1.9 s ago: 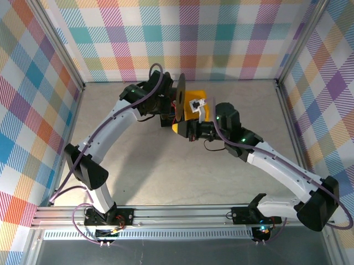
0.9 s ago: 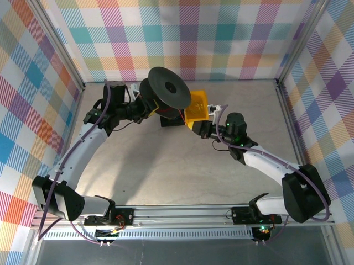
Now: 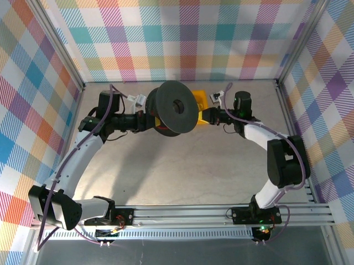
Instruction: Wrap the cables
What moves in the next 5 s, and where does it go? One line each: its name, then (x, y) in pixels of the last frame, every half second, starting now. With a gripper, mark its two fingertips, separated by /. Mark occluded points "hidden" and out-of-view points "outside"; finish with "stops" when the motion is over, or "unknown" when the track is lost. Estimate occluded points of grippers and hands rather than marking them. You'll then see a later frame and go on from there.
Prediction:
dark grey spool: (172, 108) (176, 119) (181, 124) (184, 128) (186, 128) (189, 126) (192, 125) (191, 126) (176, 142) (173, 133) (179, 133)
thin red cable: (165, 125) (167, 121) (175, 119) (180, 128) (184, 131) (189, 129) (192, 129) (191, 130) (176, 146) (176, 138) (184, 136)
robot's left gripper: (160, 122)/(160, 122) (162, 132)/(162, 132) (164, 135)/(164, 135) (166, 134)/(166, 135) (164, 132)/(165, 132) (168, 130)/(169, 130) (171, 130)/(172, 131) (171, 129)/(172, 130) (155, 145)/(155, 146) (152, 135)/(153, 135) (164, 133)/(164, 133)
robot's right gripper: (197, 114)/(197, 114) (195, 114)/(195, 114) (197, 114)/(197, 114) (201, 117)/(201, 117) (202, 118)/(202, 118) (206, 114)/(206, 114) (210, 116)/(210, 116) (208, 114)/(209, 114) (214, 100)/(218, 102) (212, 112)/(221, 116) (208, 116)/(217, 122)

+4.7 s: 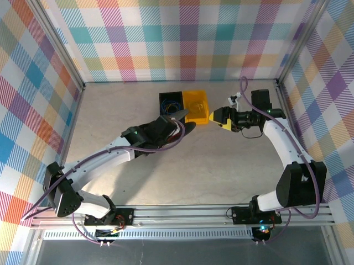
dark grey spool: (173, 128) (183, 133) (191, 134) (192, 135) (192, 136) (195, 137) (191, 147) (182, 155) stops
thin red cable: (177, 132) (187, 137) (194, 141) (196, 141) hidden (190, 151) (186, 160) (178, 167) stops
robot's left gripper: (157, 129)/(157, 130) (168, 133)/(168, 133) (177, 133)/(177, 134) (175, 135)/(175, 136) (164, 130)/(174, 149) (136, 120)/(157, 134) (131, 121)/(153, 129) (130, 124)/(153, 131) (127, 124)/(150, 131) (115, 114)/(139, 118) (106, 123)/(128, 123)
robot's right gripper: (211, 118)/(220, 123) (204, 117)/(214, 122) (199, 118)/(206, 123) (201, 119)/(203, 120) (201, 118)/(201, 118) (202, 122)/(202, 122) (197, 134)/(198, 135) (192, 141)/(192, 141) (190, 139)/(197, 143) (210, 116)/(227, 115) (230, 130)/(249, 128)

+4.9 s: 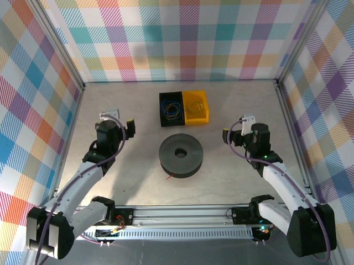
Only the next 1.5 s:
robot's left gripper: (107, 119)/(129, 119) (101, 137)/(121, 134) (109, 133)/(127, 131) (110, 131)/(128, 129)
robot's right gripper: (229, 127)/(248, 124) (231, 131)/(249, 129) (236, 126)/(255, 126) (235, 125)/(254, 125)

